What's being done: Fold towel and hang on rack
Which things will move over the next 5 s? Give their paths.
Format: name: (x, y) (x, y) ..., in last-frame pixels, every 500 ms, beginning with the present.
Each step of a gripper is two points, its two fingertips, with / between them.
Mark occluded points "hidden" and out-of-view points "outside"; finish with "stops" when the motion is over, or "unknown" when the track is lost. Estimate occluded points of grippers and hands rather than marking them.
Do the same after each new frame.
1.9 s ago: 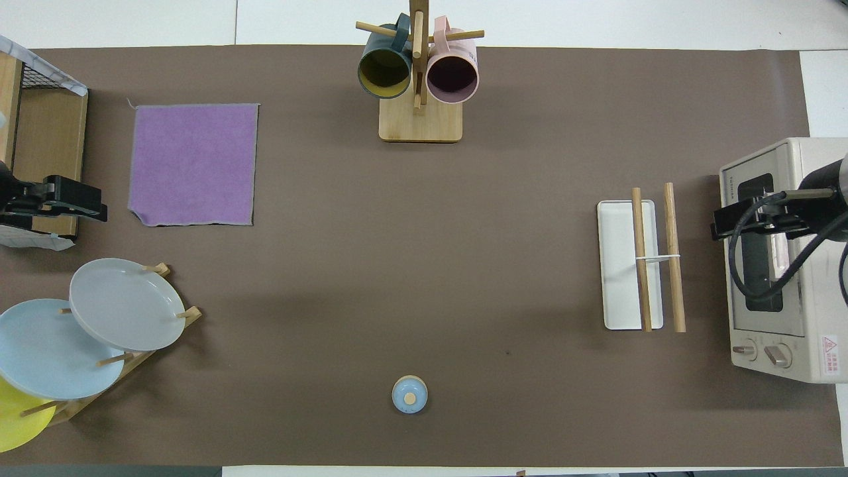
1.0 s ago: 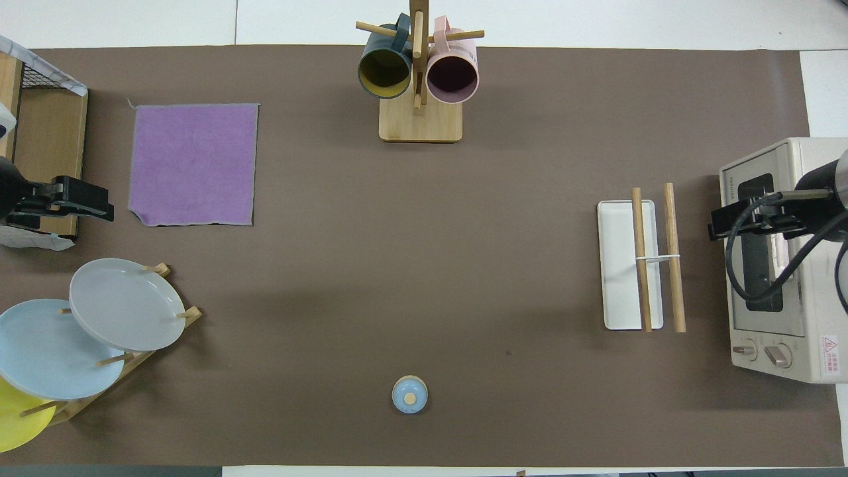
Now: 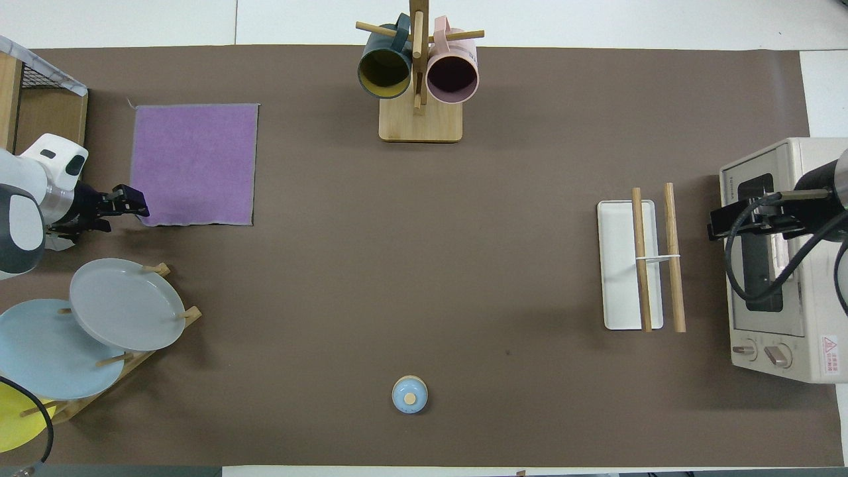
purple and grey towel: (193, 164) (193, 164) (193, 164) (193, 164) (193, 164) (193, 164) (199, 163) (223, 166) (229, 175) stops
robot's left gripper: (142, 210)/(106, 225) (143, 211)/(113, 224) (137, 210)/(117, 220) (136, 209)/(118, 217) (135, 210)/(129, 212) (133, 210)/(132, 210) (134, 187)/(133, 187) (233, 215)/(232, 214) (236, 227)/(219, 217) (214, 204)/(165, 193) (208, 205)/(171, 205)
robot's right gripper: (781, 231)/(711, 232) (780, 231)/(710, 232) (779, 231)/(710, 233) (741, 244)/(676, 248) (661, 239)/(604, 231) (543, 263)/(497, 223) (487, 261)/(452, 214) (477, 275)/(439, 233) (471, 281)/(431, 240) stops

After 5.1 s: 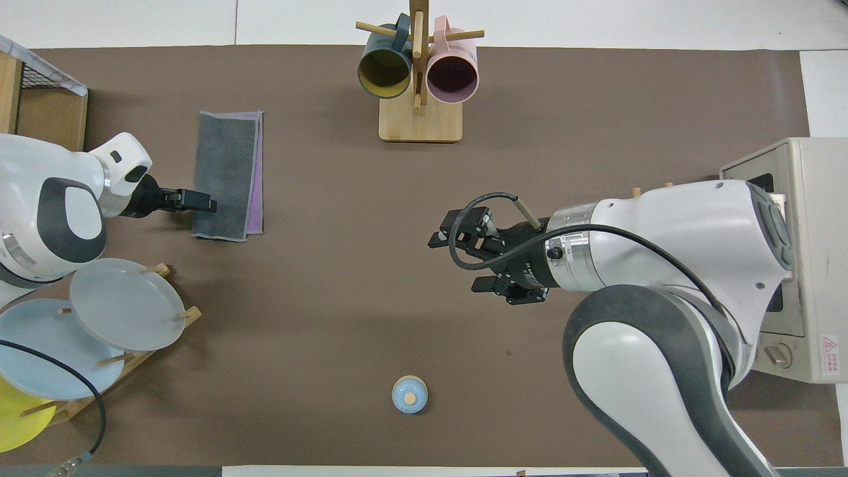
purple and grey towel: (229, 175) (229, 175) (229, 175) (227, 168) (237, 168) (270, 181) (313, 202) (345, 221) (355, 226) stops
robot's left gripper: (214, 205)/(179, 206) (215, 204)/(196, 204) (209, 202)/(203, 202) (200, 186)/(199, 187) (221, 169)/(220, 170) (274, 172)/(273, 173) (305, 183)/(305, 185) (336, 203)/(336, 204) (349, 208)/(350, 210) stops
robot's right gripper: (471, 284)/(432, 244) (472, 285)/(432, 245) (472, 288)/(433, 248) (475, 294)/(436, 254) (475, 295)/(437, 255) (454, 298)/(421, 250) (410, 285)/(401, 222) (388, 249)/(384, 182) (366, 251)/(360, 185) (372, 265)/(360, 202) (371, 243)/(366, 224)

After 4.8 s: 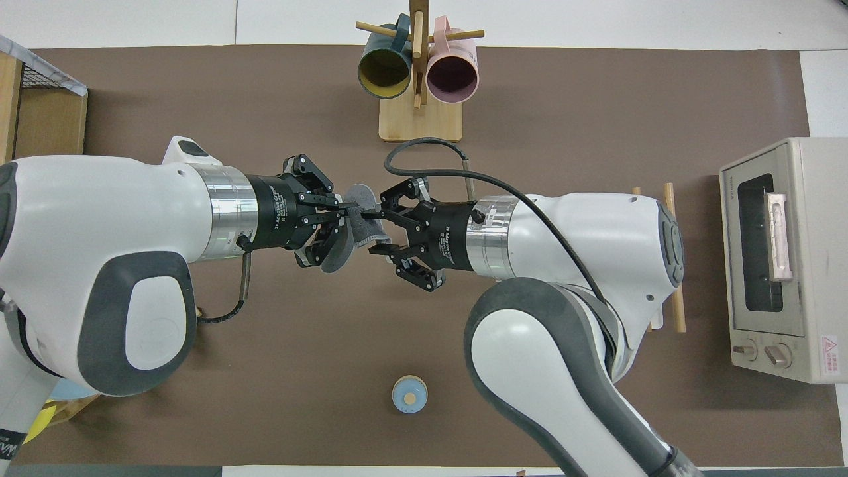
purple and grey towel: (351, 227) (353, 223) (367, 236) (380, 248) (412, 265) (492, 271) (578, 267) (627, 260) (659, 253) stops
robot's left gripper: (349, 207)/(349, 209) (349, 207)/(349, 209) (350, 207)/(350, 209) (349, 193)/(353, 226) (340, 176)/(350, 243) (309, 160)/(313, 227) (235, 154)/(217, 213) (180, 172)/(128, 204) (141, 196)/(72, 203) (148, 213)/(80, 216) (135, 216)/(64, 219)
robot's right gripper: (373, 250)/(365, 215) (373, 235)/(372, 234) (379, 235)/(379, 234) (382, 242)/(382, 240) (416, 260)/(415, 260) (518, 254)/(517, 253) (596, 256)/(595, 256) (664, 246)/(663, 246) (716, 240)/(715, 240) (733, 252)/(732, 253) (747, 254)/(733, 259)

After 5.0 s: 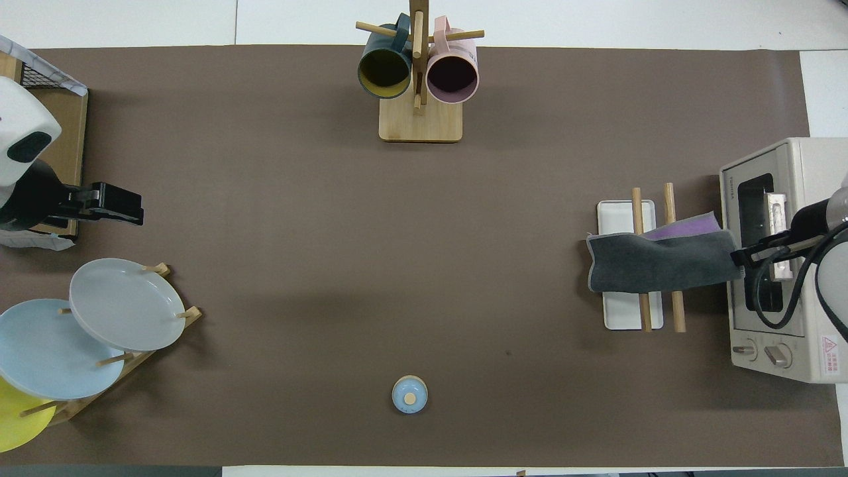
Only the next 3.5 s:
robot's right gripper: (749, 253)/(732, 259) (775, 242)/(723, 262) (820, 217)/(752, 236) (823, 213)/(749, 221) (822, 210)/(748, 217) (815, 210)/(742, 219) (814, 211)/(741, 219) (800, 212)/(729, 217)

